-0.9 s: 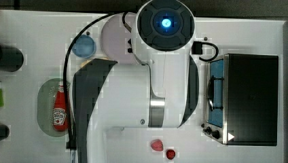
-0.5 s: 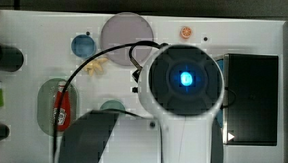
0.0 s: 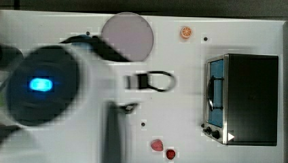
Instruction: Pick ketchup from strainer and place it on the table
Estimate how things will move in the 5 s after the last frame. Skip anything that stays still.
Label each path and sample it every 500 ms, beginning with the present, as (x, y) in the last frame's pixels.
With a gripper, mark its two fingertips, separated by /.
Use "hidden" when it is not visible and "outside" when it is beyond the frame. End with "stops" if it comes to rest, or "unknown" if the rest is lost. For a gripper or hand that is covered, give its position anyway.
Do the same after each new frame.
red ketchup bottle: hidden hidden (62, 108) (62, 108) (62, 108) (62, 108) (52, 107) (39, 107) (31, 107) (69, 77) hidden
gripper: (125, 99)/(98, 79) (54, 111)/(26, 105) (28, 118)/outside (60, 119)/(38, 120) (67, 120)/(47, 119) (65, 113)/(46, 113) (64, 112)/(50, 111) (45, 116)/(29, 113) (33, 115)/(14, 111) (73, 85)/(56, 78) (142, 66)/(128, 55)

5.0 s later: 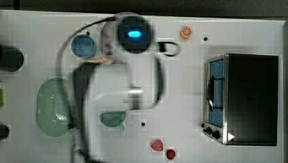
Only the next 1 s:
gripper: (137, 66)/(123, 55) (169, 84)/(158, 72) (157, 95)/(147, 85)

